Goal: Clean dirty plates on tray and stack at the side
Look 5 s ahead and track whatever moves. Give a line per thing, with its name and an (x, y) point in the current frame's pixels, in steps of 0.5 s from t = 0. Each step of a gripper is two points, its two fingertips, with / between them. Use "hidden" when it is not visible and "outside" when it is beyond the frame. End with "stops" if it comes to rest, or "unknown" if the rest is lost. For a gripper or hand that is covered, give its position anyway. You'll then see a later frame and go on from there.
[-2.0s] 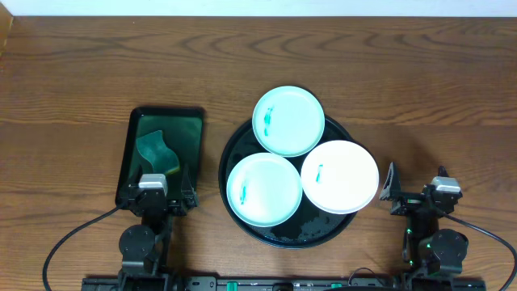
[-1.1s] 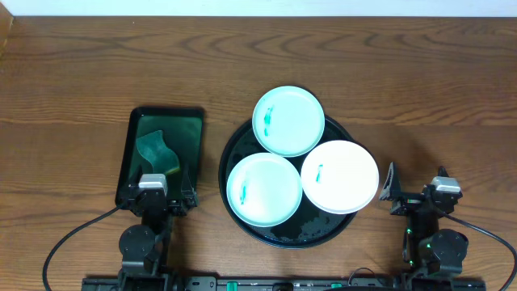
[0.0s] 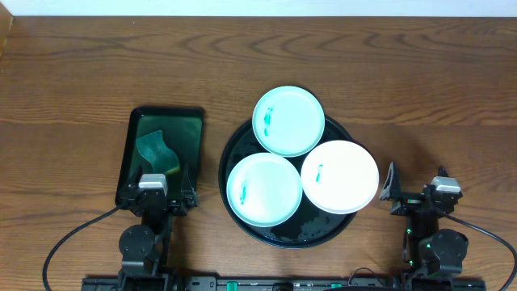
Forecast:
green and yellow sponge: (158, 153) (158, 153) (158, 153) (158, 153) (158, 153) (158, 154) (156, 153) (154, 147) (154, 143) (155, 142) (210, 166)
robot's left gripper: (146, 160)/(191, 163) (179, 152)/(221, 175) (152, 140)/(205, 162) (143, 122)/(188, 119) (139, 147)/(175, 130) (147, 160)/(178, 142) (160, 152)/(167, 148) (142, 119)/(145, 118) (160, 154)/(162, 152) (166, 136)/(168, 134) (255, 186)/(258, 186)
robot's right gripper: (394, 164)/(438, 167) (394, 164)/(438, 167) (394, 164)/(438, 167) (394, 163)/(438, 167) (394, 163)/(438, 167) (394, 163)/(438, 167) (394, 163)/(438, 167) (394, 163)/(438, 167) (394, 163)/(438, 167) (391, 161)/(435, 162) (403, 160)/(442, 149)

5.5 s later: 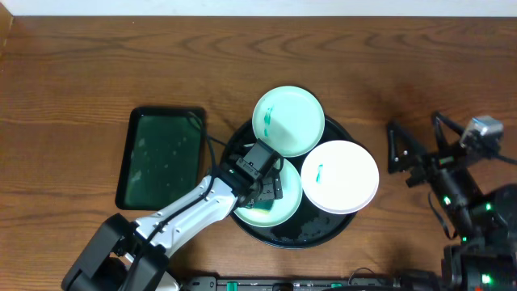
green and yellow sponge: (261, 188) (260, 187) (260, 187) (260, 187) (260, 187) (260, 187) (260, 187) (260, 187) (261, 187) (262, 188) (254, 178)
mint green plate: (264, 189) (264, 189) (264, 189) (264, 189) (264, 189) (264, 189) (264, 189) (264, 189) (265, 190) (266, 191) (258, 181)
mint green plate: (288, 121) (288, 121) (288, 121) (288, 121) (285, 120) (285, 120) (285, 120) (285, 120) (285, 120) (284, 120) (299, 123)
white plate: (339, 177) (339, 177) (339, 177) (339, 177) (336, 169) (338, 172) (340, 173) (341, 173) (341, 173) (342, 171) (337, 192)
robot's left gripper: (254, 186)/(285, 184) (213, 157)/(244, 147) (191, 165)/(221, 150) (193, 169)/(223, 153) (193, 168)/(223, 152) (193, 168)/(223, 152) (196, 168)/(225, 153) (224, 170)/(250, 163) (260, 184)/(282, 184) (267, 188)/(281, 189) (260, 180)/(262, 180)
robot's right gripper: (388, 121)/(428, 112) (363, 118)/(396, 113) (295, 137)/(312, 133) (287, 170)/(303, 166) (285, 174)/(301, 168) (282, 170)/(298, 162) (282, 174)/(296, 167) (286, 178)/(296, 173) stops

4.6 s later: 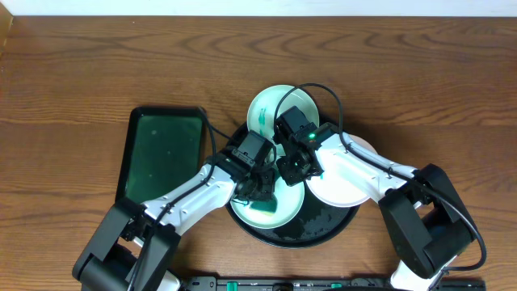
green and yellow sponge: (263, 188) (251, 174) (247, 157) (259, 162) (258, 168) (254, 171) (257, 171) (257, 181) (239, 176) (239, 173) (249, 171)
mint green plate: (267, 192) (254, 177) (255, 170) (257, 182) (259, 187) (259, 188) (259, 188) (259, 188) (255, 187) (256, 189) (258, 192)
mint green plate: (283, 120) (305, 124) (322, 134) (319, 132) stops
white plate: (342, 170) (335, 200) (327, 213) (330, 211) (333, 208) (334, 208) (334, 208) (334, 208) (331, 210) stops
robot's left gripper: (269, 188)/(278, 189) (248, 173)/(251, 174) (250, 152)/(252, 152) (265, 162)/(268, 162) (254, 171)/(267, 171) (254, 177)/(272, 176) (261, 173)/(266, 173) (267, 188)/(269, 188) (231, 189)/(233, 189) (242, 169)/(244, 169) (249, 178)/(251, 178)

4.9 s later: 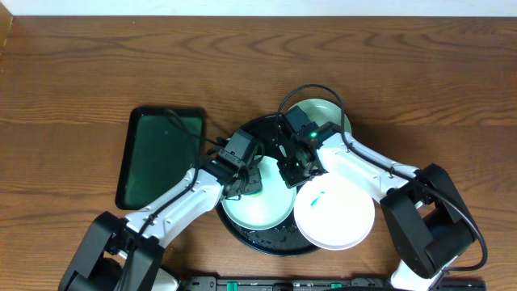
green and yellow sponge: (249, 172) (248, 169) (247, 165) (228, 161) (182, 143) (135, 156) (129, 162) stops
mint green plate: (258, 192) (258, 192) (258, 192) (258, 191) (258, 179) (264, 141) (251, 126) (256, 114) (298, 107) (390, 115) (397, 118)
robot's left gripper: (256, 177)/(258, 177) (225, 167)/(227, 167) (255, 166)/(257, 166) (228, 171)/(230, 170) (194, 146)/(196, 145) (144, 155)/(146, 153) (133, 163)/(135, 161) stops
robot's right gripper: (292, 178)/(292, 178) (289, 179)/(289, 179) (291, 178)/(291, 178) (291, 178)/(291, 178) (286, 161)/(286, 161) (275, 119)/(275, 119) (247, 98)/(247, 98) (246, 101)/(246, 101) (343, 68)/(343, 68) (438, 83)/(438, 83) (417, 101)/(428, 104)

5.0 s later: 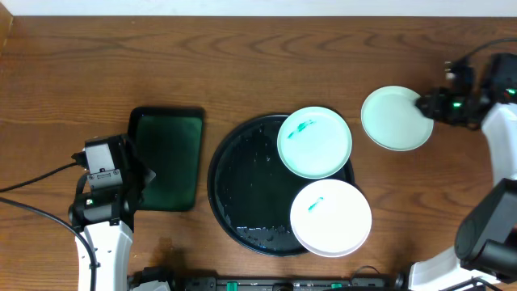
green and yellow sponge: (129, 162) (129, 162) (129, 162) (133, 162) (174, 152) (242, 154) (258, 167) (258, 168) (257, 168) (253, 165) (255, 156)
mint green plate: (314, 142) (314, 142) (311, 143) (297, 142) (268, 157) (261, 171) stops
robot's left gripper: (134, 163)/(136, 161) (134, 163)/(136, 161) (134, 163)/(136, 161) (137, 162)/(139, 161) (181, 149)/(183, 149) (250, 158)/(252, 157) (259, 170)/(274, 168) (257, 164)/(273, 163) (266, 170)/(268, 170) (239, 171)/(241, 171) (255, 150)/(256, 150)
robot's right gripper: (417, 101)/(428, 104) (345, 140)/(358, 145) (330, 152)/(346, 159) (331, 154)/(331, 154) (299, 156)/(299, 156) (293, 165)/(293, 165) stops

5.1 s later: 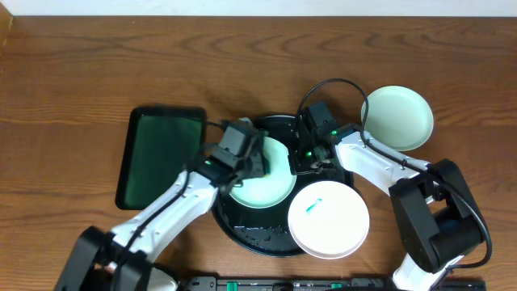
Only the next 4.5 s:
green and yellow sponge: (255, 154) (253, 168) (245, 155) (243, 162) (238, 159) (248, 150) (252, 147) (247, 144) (254, 145) (242, 139)
robot's left gripper: (265, 157)/(267, 157) (246, 174)/(248, 174) (248, 152)/(250, 152) (255, 167)/(257, 167) (227, 158)/(229, 158) (260, 148)/(262, 147) (244, 141)/(246, 141) (232, 130)/(234, 130) (259, 143)/(261, 143) (242, 137)/(244, 137)

